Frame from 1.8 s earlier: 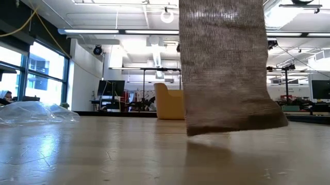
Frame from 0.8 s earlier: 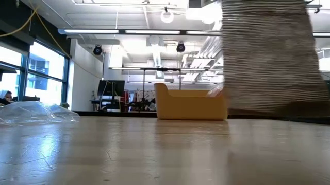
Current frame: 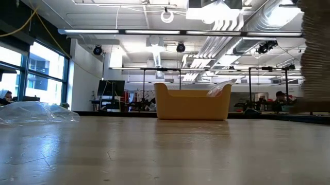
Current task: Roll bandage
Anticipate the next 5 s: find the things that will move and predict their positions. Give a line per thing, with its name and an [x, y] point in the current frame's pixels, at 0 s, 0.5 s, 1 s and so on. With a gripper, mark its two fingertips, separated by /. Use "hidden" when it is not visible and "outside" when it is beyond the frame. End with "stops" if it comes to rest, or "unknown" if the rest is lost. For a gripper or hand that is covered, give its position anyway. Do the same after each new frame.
brown elastic bandage: [317, 59] [309, 60] [302, 61] [279, 73] [248, 89] [208, 104] [213, 87] [234, 32] [209, 31] hidden [214, 15]
robot's left gripper: outside outside outside outside [205, 9]/[206, 9] [178, 56]/[178, 56] [172, 50]/[173, 50] [161, 35]/[161, 35] [171, 49]/[171, 49] outside outside
robot's right gripper: outside outside outside outside outside/[295, 10] [289, 120]/[259, 114] [296, 148]/[293, 147] outside outside outside [205, 36]/[205, 36]

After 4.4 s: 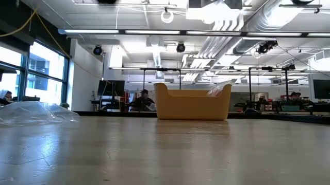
brown elastic bandage: hidden hidden [214, 23] [214, 43] [214, 63] [203, 85] [186, 100] [202, 82] [219, 43] [223, 22] [235, 4]
robot's left gripper: outside outside outside outside outside [181, 55]/[181, 55] [173, 72]/[173, 72] [152, 74]/[152, 74] [159, 70]/[159, 70] [197, 31]/[197, 30] outside
robot's right gripper: outside [208, 26]/[208, 26] [210, 38]/[207, 40] [231, 1]/[214, 15] outside/[286, 0] outside/[296, 61] [221, 128]/[204, 121] [289, 125]/[288, 125] outside outside [217, 1]/[217, 1]

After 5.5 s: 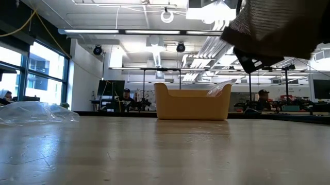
brown elastic bandage: [273, 28] [273, 15] [258, 55] [242, 94] [231, 117] [243, 102] [263, 68] [271, 41] [271, 25] hidden hidden
robot's left gripper: outside outside [250, 56]/[251, 56] [216, 115]/[217, 115] [212, 119]/[212, 119] [195, 115]/[195, 115] [219, 93]/[219, 93] outside outside outside outside
robot's right gripper: [261, 43]/[246, 52] [273, 33]/[251, 51] outside [302, 73]/[272, 79] [247, 137]/[234, 130] [306, 110]/[306, 110] outside [246, 12]/[246, 12] [248, 45]/[248, 45] [271, 12]/[254, 26] outside/[255, 6]

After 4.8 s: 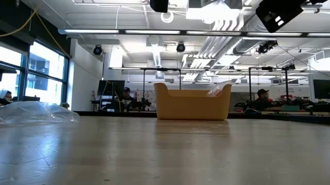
brown elastic bandage: hidden [298, 25] [263, 85] [263, 92] [263, 100] [272, 71] [288, 17] hidden hidden hidden hidden
robot's left gripper: outside outside [244, 51]/[244, 51] [222, 104]/[223, 104] [211, 112]/[212, 112] [209, 113]/[209, 113] outside outside outside outside outside
robot's right gripper: outside/[263, 7] outside/[255, 7] outside/[317, 16] [297, 117]/[278, 112] [283, 135]/[282, 134] outside [282, 14]/[282, 14] [302, 8]/[302, 8] outside outside outside

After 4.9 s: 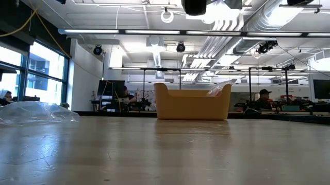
brown elastic bandage: hidden [266, 112] [264, 113] [259, 117] [259, 119] [259, 119] [251, 119] [245, 119] stops
clear plastic bag: [36, 114] [36, 114] [36, 114] [36, 114] [36, 114] [36, 114] [36, 114] [36, 114] [65, 115] [142, 118] [187, 120]
robot's left gripper: outside [232, 112]/[233, 112] [228, 119]/[228, 119] [220, 125]/[223, 124] [185, 136]/[204, 129] [129, 106]/[142, 103] [117, 97]/[131, 91] [66, 71]/[80, 66] [18, 97]/[27, 101] [135, 72]/[141, 67] [125, 115]/[131, 113]
robot's right gripper: outside [323, 37]/[301, 44] [266, 92]/[250, 94] [265, 123]/[251, 123] [267, 126]/[259, 126] [267, 126]/[258, 125] [251, 70]/[234, 78] outside outside outside [254, 96]/[253, 100]

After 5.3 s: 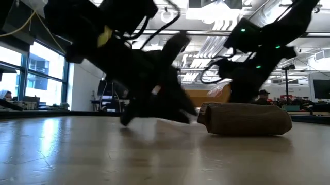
clear plastic bag: [178, 121] [165, 120] [154, 119] [143, 118] [128, 84] [130, 63] [145, 65] [168, 56] [195, 33] [204, 25] [204, 27]
robot's left gripper: [186, 123]/[192, 118] [176, 24]/[177, 22] [142, 97]/[138, 101] [137, 134]/[136, 136] [97, 77]/[97, 77] [133, 3]/[133, 3] [134, 5]/[134, 5] outside outside outside outside
robot's right gripper: [225, 116]/[226, 118] [206, 82]/[202, 83] [273, 56]/[246, 67] [322, 40]/[277, 56] outside/[252, 8] outside [170, 11]/[164, 15] [184, 20]/[184, 20] outside outside outside

